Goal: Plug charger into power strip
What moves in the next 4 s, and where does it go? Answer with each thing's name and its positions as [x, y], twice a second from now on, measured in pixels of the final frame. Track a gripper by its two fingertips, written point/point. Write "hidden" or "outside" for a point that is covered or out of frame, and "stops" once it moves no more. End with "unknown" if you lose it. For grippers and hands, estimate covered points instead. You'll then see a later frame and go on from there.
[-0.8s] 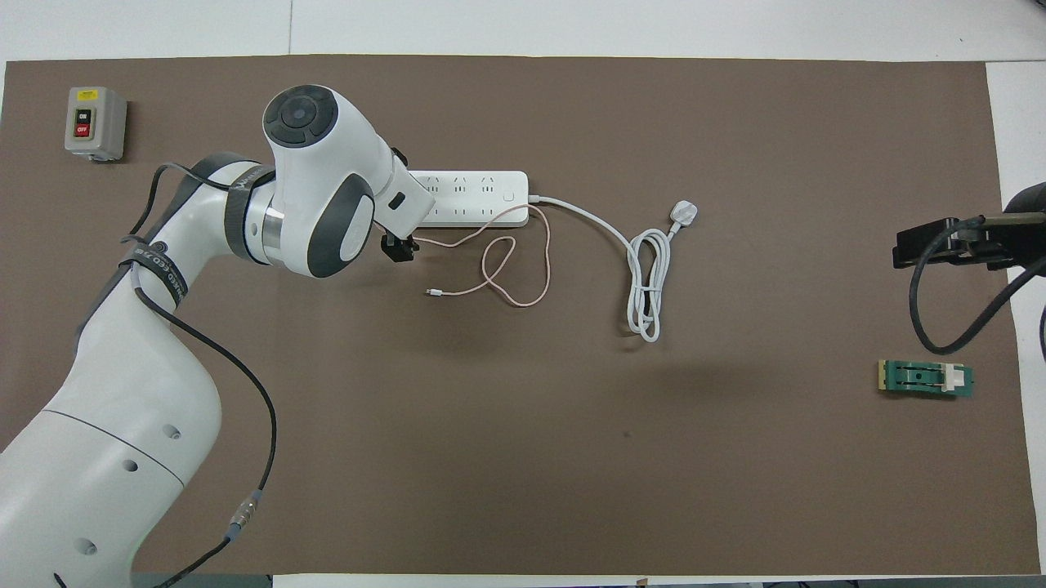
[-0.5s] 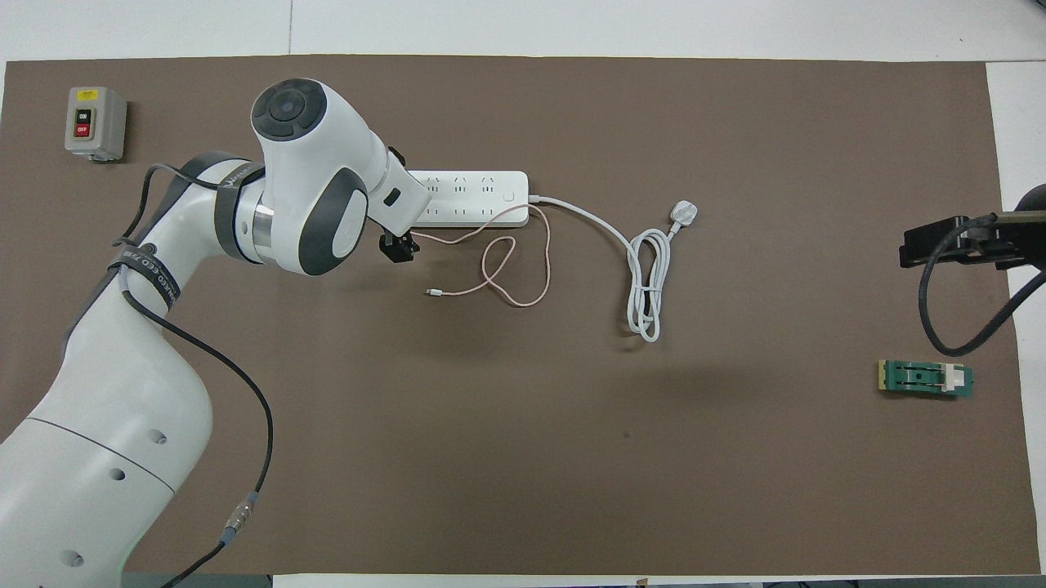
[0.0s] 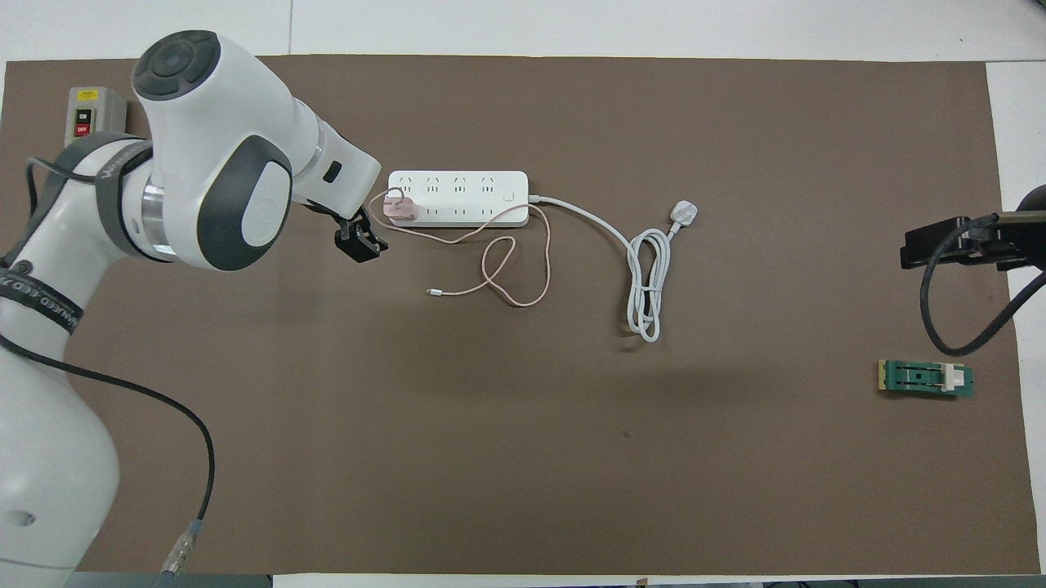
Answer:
robot's left gripper: [379, 245]/[366, 186] [282, 251]/[249, 193] [173, 238]/[110, 216] [146, 232]/[70, 230] [112, 241]/[29, 251] [104, 257]/[19, 269] [114, 289]/[30, 300] [120, 293]/[36, 304] [124, 282]/[40, 293]

